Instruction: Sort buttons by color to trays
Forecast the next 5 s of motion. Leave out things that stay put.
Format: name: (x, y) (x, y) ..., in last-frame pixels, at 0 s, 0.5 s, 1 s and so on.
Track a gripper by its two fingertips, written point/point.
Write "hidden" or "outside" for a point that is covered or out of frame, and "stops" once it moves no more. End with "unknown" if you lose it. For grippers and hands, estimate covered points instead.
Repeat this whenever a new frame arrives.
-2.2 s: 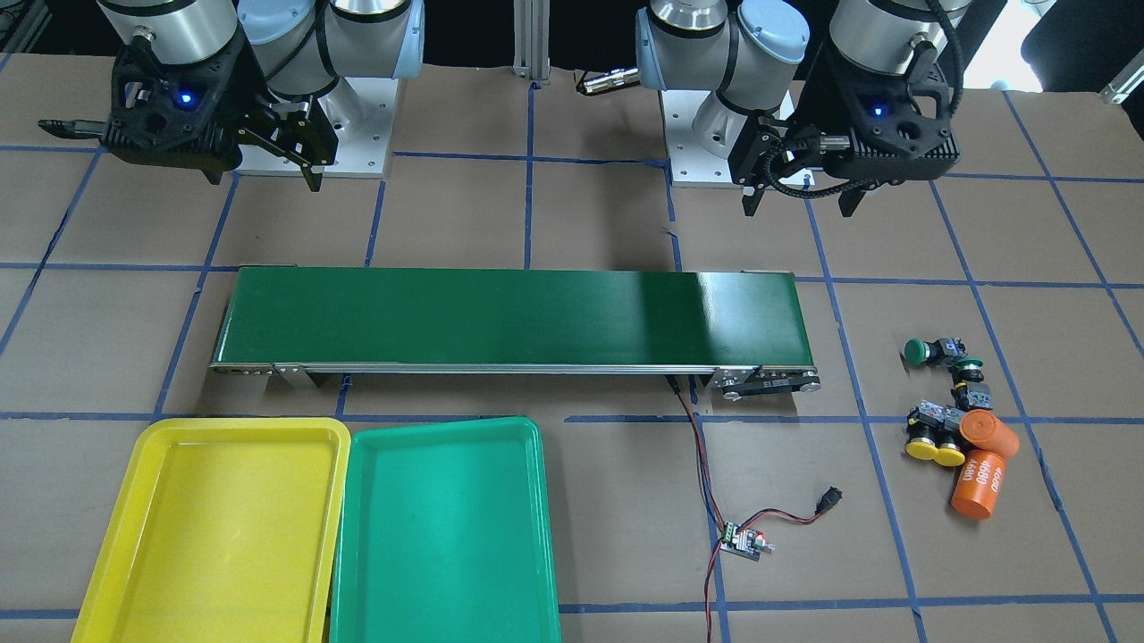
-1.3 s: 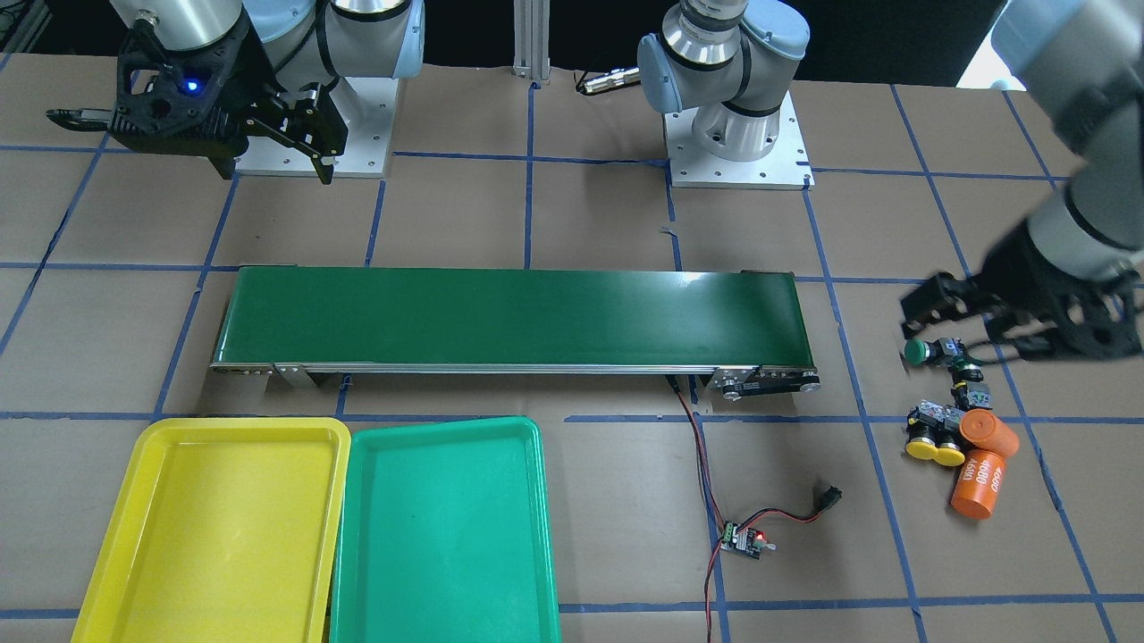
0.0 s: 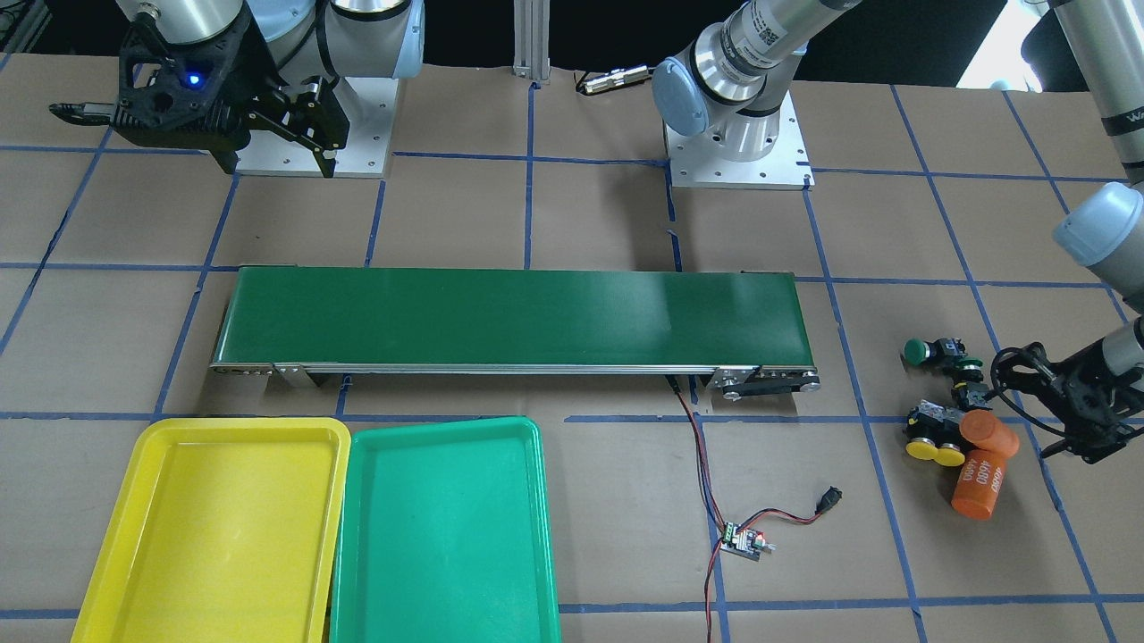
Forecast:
plain orange cylinder: (989, 432) (990, 434) (991, 435) (998, 426) (1000, 404) (904, 366) (830, 348) (756, 332) (693, 318) (683, 316) (672, 315)
robot's left gripper: (1037, 451)/(985, 399) (1020, 460)/(976, 404) (998, 465)/(964, 419) (1003, 456)/(979, 425) (981, 422)/(956, 391) (839, 365)/(818, 334) (742, 319)/(725, 291) (717, 327)/(701, 297) (713, 322)/(676, 275) (835, 361)/(775, 323) (1005, 461)/(932, 438)

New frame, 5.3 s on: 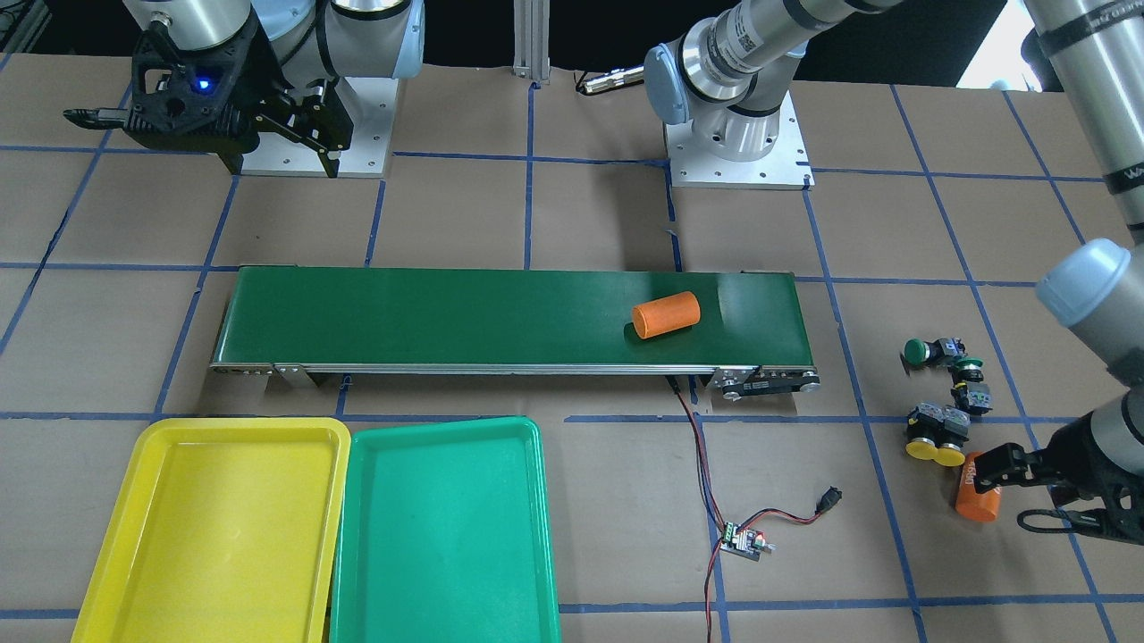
plain orange cylinder: (665, 314) (654, 314) (642, 314) (630, 314) (618, 314) (606, 314) (594, 314) (582, 314) (570, 314) (559, 314) (547, 314)
orange cylinder with white print: (979, 486) (979, 486) (980, 485) (981, 484) (958, 463) (921, 432) (854, 388) (745, 329) (707, 313) (696, 314) (685, 314)
robot's left gripper: (1047, 498)/(976, 486) (1039, 502)/(975, 497) (1018, 497)/(957, 492) (1017, 491)/(956, 485) (995, 492)/(955, 485) (997, 479)/(961, 469) (833, 371)/(801, 347) (734, 326)/(717, 297) (711, 325)/(697, 295) (753, 331)/(720, 278) (932, 362)/(870, 321)

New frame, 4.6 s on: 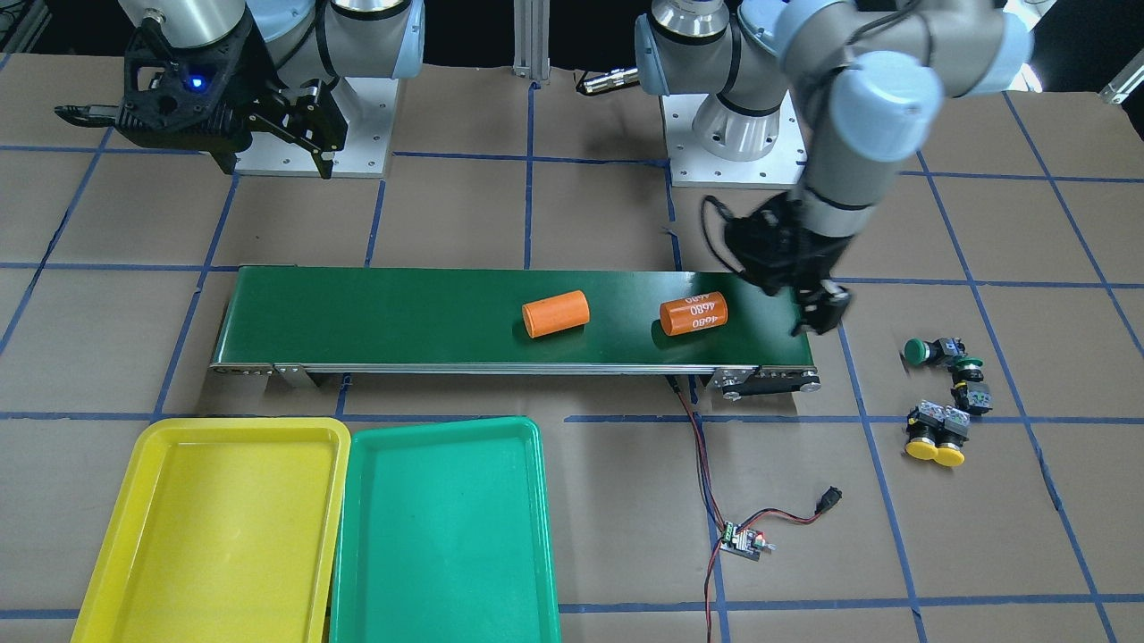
plain orange cylinder: (556, 314) (545, 314) (533, 314) (521, 314) (512, 314) (502, 314) (488, 314) (474, 313) (461, 313) (447, 313) (433, 313)
orange cylinder with white print: (693, 314) (682, 314) (671, 314) (660, 314) (651, 314) (640, 314) (628, 314) (615, 313) (602, 313) (586, 313) (574, 313)
green push button: (933, 352) (933, 352) (933, 352) (933, 352) (933, 352) (932, 347) (894, 336) (802, 324) (711, 312) (688, 311) (676, 311)
robot's left gripper: (788, 332)/(747, 280) (959, 371)/(895, 336) (978, 360)/(927, 327) (958, 377)/(919, 329) (938, 375)/(907, 328) (923, 364)/(909, 345) (895, 321)/(881, 303) (765, 309)/(754, 289) (713, 309)/(697, 280) (790, 328)/(747, 276) (986, 360)/(924, 323)

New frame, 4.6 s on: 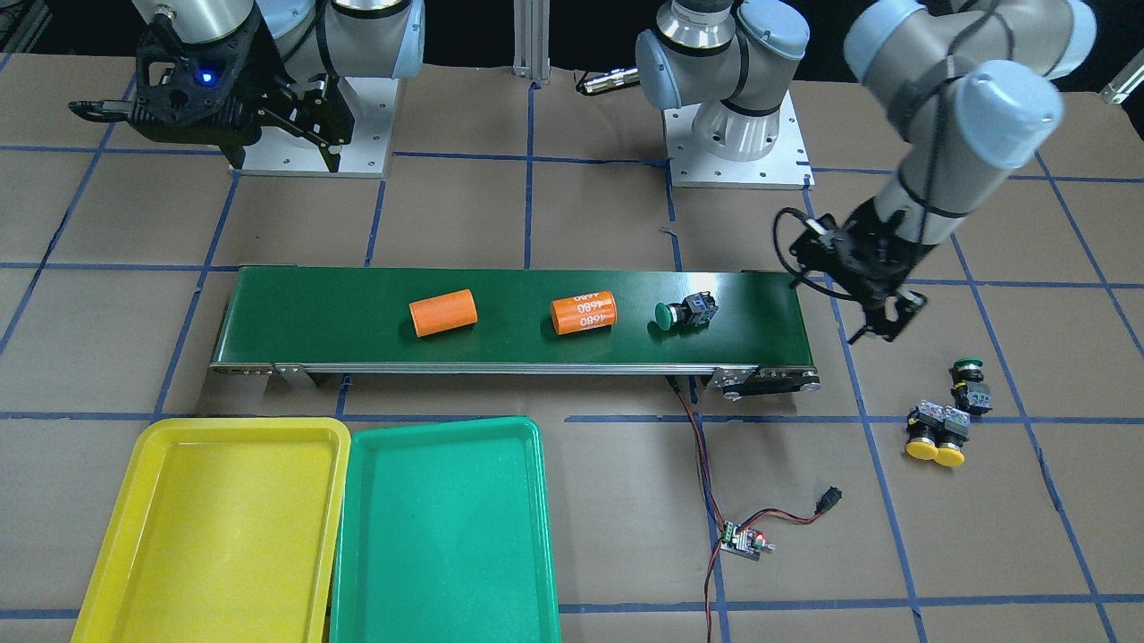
plain orange cylinder: (443, 313) (431, 313) (418, 313) (405, 313) (392, 313) (383, 313) (371, 313) (355, 313) (341, 313) (328, 313) (316, 313)
orange cylinder with white print: (583, 313) (571, 313) (559, 313) (547, 313) (535, 313) (526, 313) (515, 313) (500, 313) (486, 313) (473, 313) (462, 313)
green push button: (685, 311) (674, 311) (663, 311) (651, 311) (639, 311) (629, 311) (618, 311) (603, 311) (590, 311) (578, 311) (567, 311)
green push button: (971, 386) (971, 386) (971, 386) (971, 385) (971, 384) (954, 368) (856, 336) (748, 319) (718, 323) (705, 323) (694, 323)
robot's left gripper: (836, 337)/(786, 286) (1016, 369)/(952, 336) (1025, 391)/(963, 372) (996, 405)/(940, 392) (988, 405)/(955, 399) (974, 389)/(947, 386) (834, 339)/(805, 338) (748, 334)/(721, 335) (789, 337)/(725, 341) (933, 407)/(865, 402) (1022, 448)/(956, 437)
robot's right gripper: (333, 169)/(246, 166) (336, 170)/(250, 167) (337, 170)/(251, 167) (337, 170)/(252, 167) (338, 170)/(253, 167) (339, 169)/(253, 166) (338, 173)/(254, 168) (335, 181)/(252, 169) (331, 221)/(256, 196) (333, 234)/(271, 196) (375, 244)/(330, 197)

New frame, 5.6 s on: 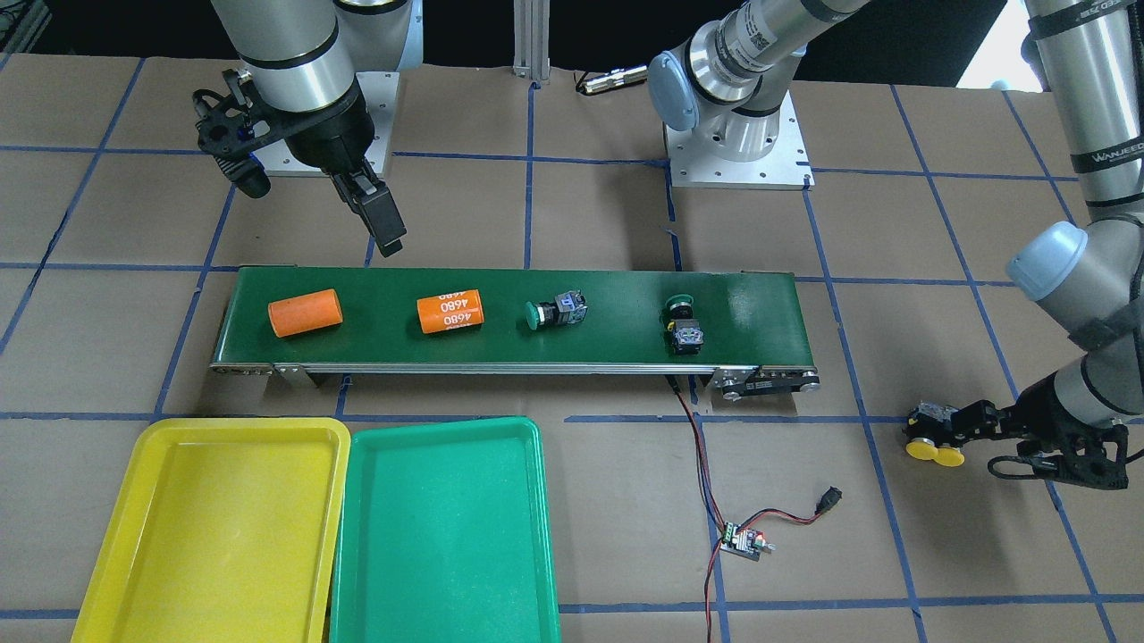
plain orange cylinder: (304, 313) (289, 313) (274, 313) (259, 313) (244, 312) (225, 316) (195, 336) (165, 356) (139, 373) stops
orange cylinder with white print: (450, 313) (435, 312) (420, 311) (405, 311) (390, 311) (375, 311) (361, 311) (346, 311) (332, 311) (318, 311) (304, 311)
green push button: (556, 311) (541, 311) (527, 311) (512, 311) (498, 311) (485, 311) (471, 311) (457, 311) (443, 311) (430, 311) (419, 337)
green push button: (683, 323) (668, 323) (654, 323) (639, 323) (626, 323) (613, 323) (600, 323) (587, 323) (573, 323) (561, 323) (548, 323)
yellow push button: (951, 439) (955, 440) (959, 441) (963, 441) (960, 411) (936, 380) (854, 355) (772, 331) (702, 311) (689, 311) (677, 311)
robot's left gripper: (1006, 453)/(944, 441) (996, 454)/(936, 442) (996, 459)/(936, 447) (977, 456)/(934, 447) (973, 443)/(951, 439) (925, 386)/(901, 383) (772, 323)/(750, 324) (726, 316)/(703, 316) (783, 327)/(720, 328) (909, 401)/(841, 401) (962, 431)/(898, 419)
robot's right gripper: (394, 256)/(360, 205) (401, 279)/(369, 231) (402, 286)/(370, 238) (402, 285)/(370, 237) (408, 285)/(377, 236) (427, 286)/(397, 237) (434, 296)/(404, 246) (448, 306)/(417, 256) (452, 328)/(423, 277) (446, 334)/(419, 283) (437, 326)/(423, 301)

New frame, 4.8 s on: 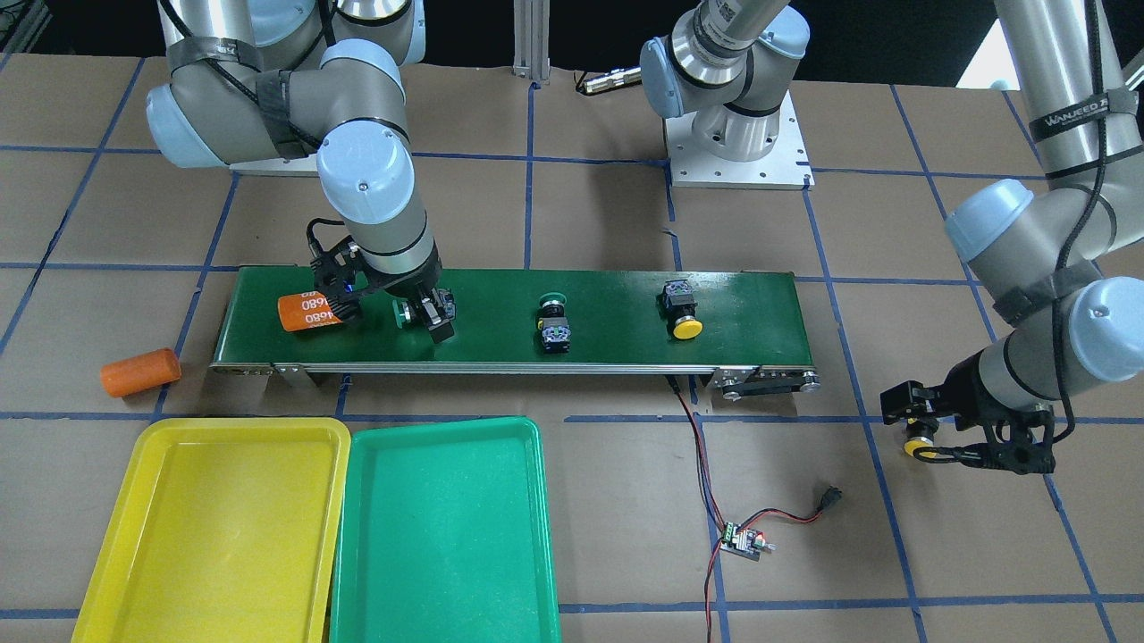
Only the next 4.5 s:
orange cylinder with white print: (311, 311) (296, 311) (282, 312) (268, 312) (259, 312) (249, 311) (237, 313) (208, 326) (182, 330) (162, 322)
green push button: (424, 311) (414, 363) (404, 416) (397, 465) (395, 505) (394, 546) (393, 581) stops
green push button: (554, 323) (541, 323) (529, 323) (515, 323) (502, 323) (488, 323) (474, 323) (461, 323) (450, 323) (440, 323)
yellow push button: (683, 311) (670, 311) (657, 311) (644, 311) (632, 311) (619, 311) (606, 311) (595, 311) (583, 311) (573, 311)
yellow push button: (924, 432) (922, 426) (919, 419) (903, 408) (833, 377) (763, 347) (701, 320) (689, 320) (678, 320) (667, 320)
robot's left gripper: (949, 424)/(883, 417) (955, 429)/(894, 416) (937, 429)/(899, 420) (914, 385)/(885, 381) (802, 331)/(773, 332) (723, 311)/(695, 314) (752, 312)/(691, 317) (844, 278)/(765, 282) (845, 246)/(761, 247) (828, 231)/(743, 224)
robot's right gripper: (441, 333)/(418, 288) (434, 322)/(422, 305) (431, 374)/(418, 355) (406, 522)/(393, 501) (403, 580)/(382, 545) (394, 504)/(347, 448) (385, 335)/(313, 299) (430, 271)/(352, 259) (446, 296)/(373, 296) (456, 334)/(387, 336)

